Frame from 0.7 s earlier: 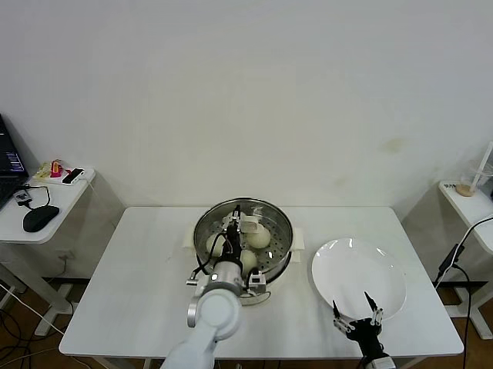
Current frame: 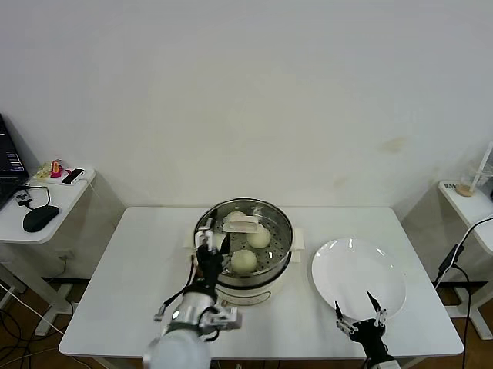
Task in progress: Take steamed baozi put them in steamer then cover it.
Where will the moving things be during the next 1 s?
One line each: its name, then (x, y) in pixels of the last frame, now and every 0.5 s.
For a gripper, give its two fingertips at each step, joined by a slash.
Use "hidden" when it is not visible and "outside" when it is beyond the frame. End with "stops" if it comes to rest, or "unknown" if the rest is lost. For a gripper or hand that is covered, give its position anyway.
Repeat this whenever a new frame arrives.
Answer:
robot's left gripper: (216, 209)/(230, 232) (150, 242)/(186, 253) (119, 290)/(155, 289)
robot's right gripper: (367, 293)/(336, 300) (365, 292)/(334, 301) (372, 301)/(341, 310)

